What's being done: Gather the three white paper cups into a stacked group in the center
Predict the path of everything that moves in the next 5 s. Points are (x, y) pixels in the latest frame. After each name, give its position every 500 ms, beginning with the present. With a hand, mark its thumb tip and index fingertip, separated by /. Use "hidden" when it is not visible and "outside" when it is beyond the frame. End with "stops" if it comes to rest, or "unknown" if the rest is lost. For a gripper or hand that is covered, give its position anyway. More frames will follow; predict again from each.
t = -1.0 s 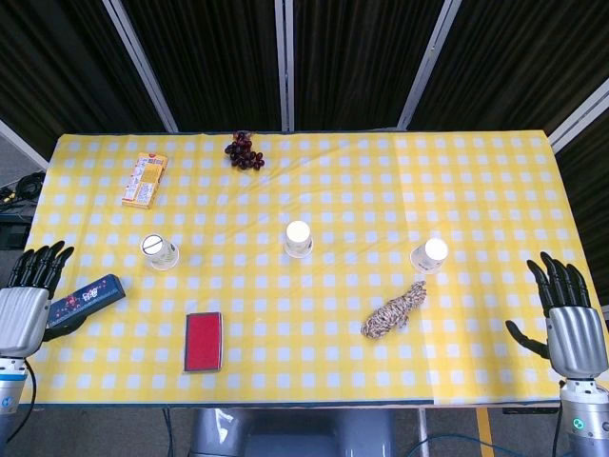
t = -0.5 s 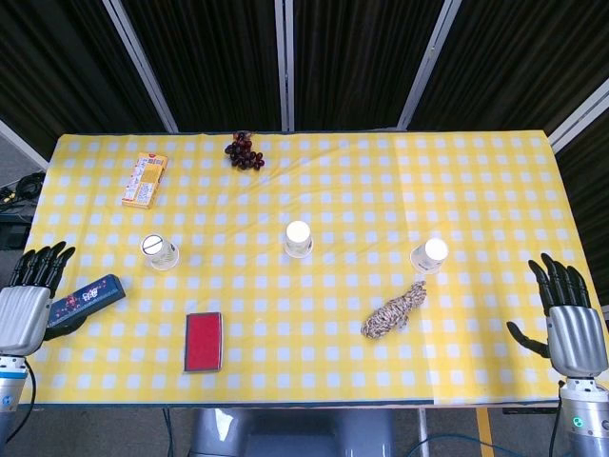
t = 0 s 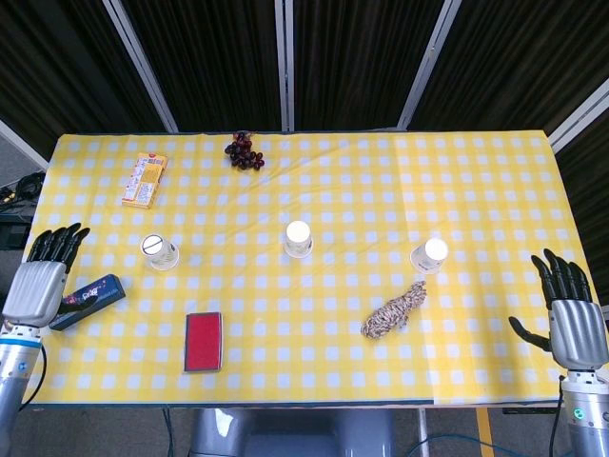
white paper cup with black line: (160, 252) (160, 252) (160, 252) (161, 252) (181, 248) (226, 238) (263, 239) (273, 237) stops
left robot hand: (96, 298)/(89, 228) (127, 268)/(131, 217) (144, 266)/(150, 226) (151, 262)/(158, 230) (170, 255)/(177, 228) (215, 246)/(224, 218) (253, 246)/(263, 219) (265, 245)/(275, 218) (255, 248)/(266, 194) (164, 264)/(163, 201) (134, 279)/(129, 214)
right robot hand: (510, 318)/(532, 256) (515, 313)/(539, 252) (516, 312)/(540, 251) (519, 312)/(545, 251) (523, 312)/(551, 251) (528, 310)/(558, 249) (532, 309)/(565, 249) (535, 310)/(569, 250) (535, 311)/(568, 251) (509, 295)/(528, 240) (460, 280)/(464, 228)

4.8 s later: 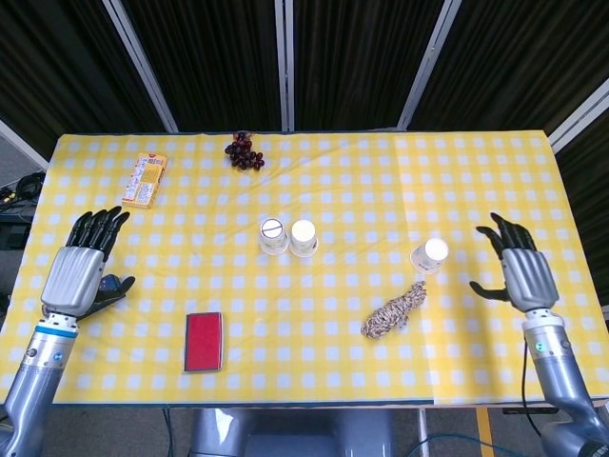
white paper cup: (429, 256) (429, 256) (430, 255) (427, 252) (408, 236) (340, 219) (295, 222) stops
left robot hand: (134, 278)/(129, 213) (133, 280)/(128, 215) (132, 281)/(127, 215) (132, 280)/(125, 213) (131, 279)/(123, 212) (135, 283)/(130, 217) (132, 284)/(128, 217) (130, 283)/(125, 216) (128, 282)/(123, 214) (126, 280)/(119, 213) (116, 287)/(114, 214)
right robot hand: (470, 283)/(477, 228) (445, 275)/(446, 228) (433, 267)/(431, 230) (435, 260)/(433, 231) (418, 245)/(416, 217) (351, 229)/(345, 198) (306, 232)/(299, 202) (303, 232)/(295, 204) (303, 232)/(294, 199) (304, 232)/(293, 187) (357, 235)/(353, 180)

